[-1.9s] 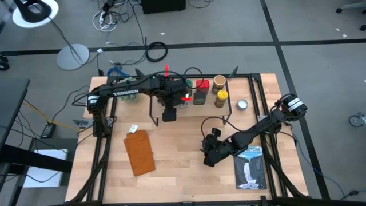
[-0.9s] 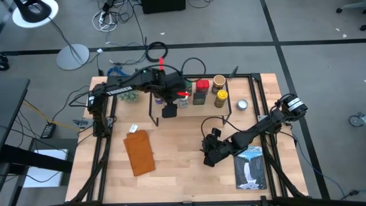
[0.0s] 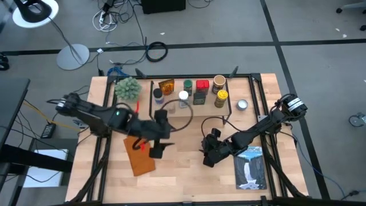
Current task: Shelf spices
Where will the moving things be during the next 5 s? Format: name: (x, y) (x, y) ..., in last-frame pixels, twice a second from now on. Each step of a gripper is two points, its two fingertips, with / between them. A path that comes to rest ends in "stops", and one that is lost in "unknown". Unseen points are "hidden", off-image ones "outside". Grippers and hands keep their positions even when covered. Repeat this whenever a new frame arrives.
robot's left gripper: (176, 127)/(175, 141) (175, 140)/(173, 152) (169, 131)/(169, 143) (157, 128)/(157, 139) (156, 128)/(156, 139) (156, 128)/(156, 139) (156, 127)/(156, 139) (156, 127)/(156, 139) (156, 127)/(156, 139) (156, 127)/(156, 138) (150, 126)/(149, 137)
robot's right gripper: (200, 150)/(202, 143) (192, 151)/(194, 144) (183, 143)/(185, 135) (171, 131)/(171, 130) (169, 114)/(169, 114) (174, 112)/(174, 111) (176, 116)/(176, 116) (186, 132)/(186, 131) (193, 145)/(193, 145) (197, 142)/(197, 141) (210, 139)/(210, 138)

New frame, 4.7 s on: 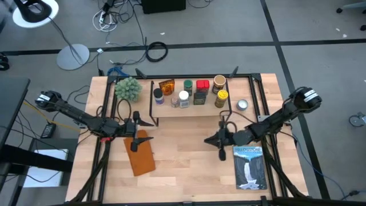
robot's left gripper: (154, 126)/(154, 138) (148, 124)/(147, 135) (144, 118)/(142, 130) (144, 117)/(142, 128) (144, 118)/(142, 129) (143, 116)/(141, 128) (143, 117)/(141, 128) (143, 116)/(141, 127) stops
robot's right gripper: (203, 142)/(203, 141) (211, 137)/(211, 136) (211, 136)/(211, 135) (211, 136)/(211, 135) (211, 136)/(211, 136) (211, 136)/(211, 135) (217, 139)/(217, 138) (221, 134)/(221, 133) (221, 129)/(221, 128) (225, 125)/(225, 125) (227, 126)/(227, 125)

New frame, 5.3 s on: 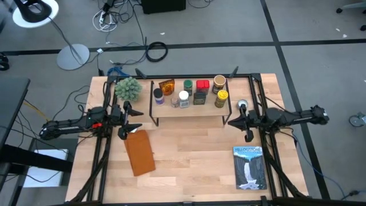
robot's left gripper: (143, 114)/(142, 125) (143, 114)/(142, 125) (143, 113)/(142, 124) (143, 113)/(142, 123) (143, 118)/(142, 124) (143, 123)/(143, 123) stops

